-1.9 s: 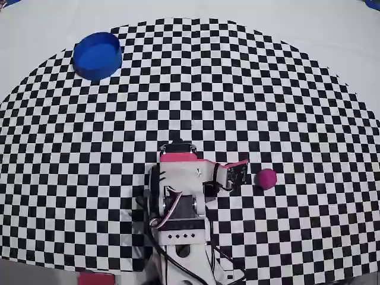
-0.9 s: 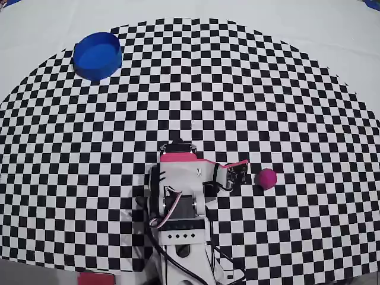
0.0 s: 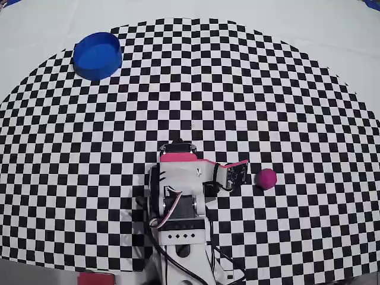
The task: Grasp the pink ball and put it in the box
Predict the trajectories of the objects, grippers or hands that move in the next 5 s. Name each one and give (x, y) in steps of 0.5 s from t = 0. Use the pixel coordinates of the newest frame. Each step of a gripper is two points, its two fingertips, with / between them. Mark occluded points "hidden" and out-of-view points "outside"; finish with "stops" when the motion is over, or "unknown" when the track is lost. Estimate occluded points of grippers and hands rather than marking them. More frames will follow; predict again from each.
gripper: (181, 127)/(181, 127) (181, 127)/(181, 127) (181, 127)/(181, 127) (181, 127)/(181, 127) (181, 118)/(180, 113) (181, 88)/(180, 77) (184, 75)/(183, 65) (187, 74)/(179, 66) (193, 76)/(175, 73) (200, 74)/(182, 74) (234, 78)/(216, 75)

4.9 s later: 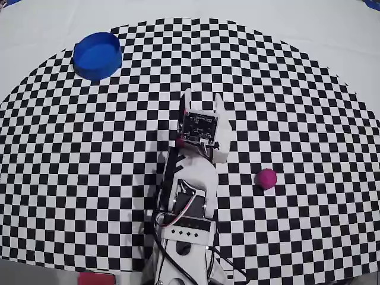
gripper: (222, 76)/(204, 74) (258, 86)/(240, 80) (280, 95)/(264, 88) (296, 105)/(280, 96) (307, 115)/(292, 105) (316, 123)/(302, 111) (322, 130)/(309, 118) (323, 134)/(308, 120) (320, 138)/(305, 125) (316, 143)/(302, 130) (313, 147)/(297, 133)

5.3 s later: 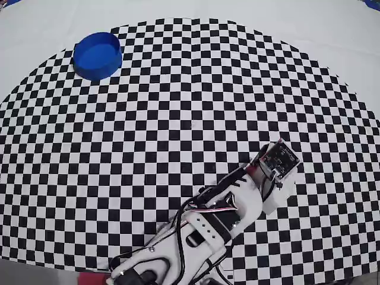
gripper: (311, 149)/(295, 135) (306, 155)/(291, 141) (306, 162)/(290, 146) (304, 165)/(287, 149) (300, 169)/(284, 153) (299, 171)/(283, 155) (300, 171)/(284, 155) (300, 172)/(284, 157) stops

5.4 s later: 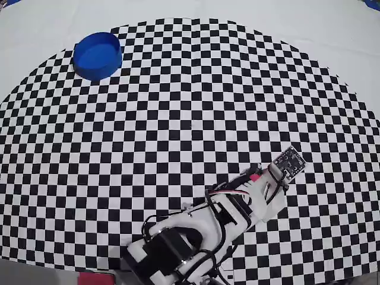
gripper: (300, 173)/(283, 157) (301, 171)/(285, 155) (302, 171)/(286, 155) (302, 171)/(286, 155) (302, 172)/(286, 156) (301, 172)/(285, 156) (300, 170)/(284, 154) (300, 170)/(292, 162) (303, 166)/(295, 159) (314, 154)/(306, 147) (325, 141)/(317, 133)

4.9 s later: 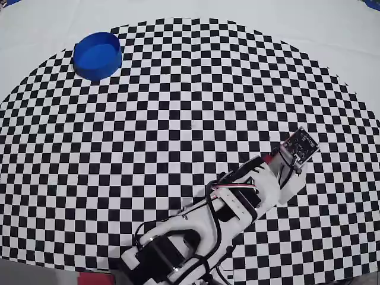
gripper: (323, 144)/(315, 136) (330, 133)/(320, 124) (313, 111)/(302, 104) (281, 88)/(269, 83) (254, 74)/(241, 71) (212, 60)/(198, 60) (173, 59)/(160, 61) (148, 63)/(134, 67) (125, 72)/(112, 77) (120, 75)/(108, 81) (117, 66)/(105, 72)

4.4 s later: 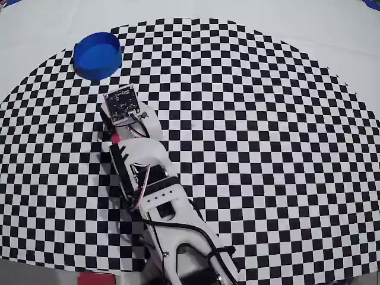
gripper: (121, 78)/(109, 83) (117, 68)/(106, 73) (114, 61)/(103, 66) (111, 51)/(100, 56) (108, 43)/(97, 48) (105, 37)/(95, 42) (101, 34)/(91, 39) (98, 29)/(88, 34) (97, 25)/(87, 30) (100, 22)/(91, 27) (104, 19)/(95, 23)

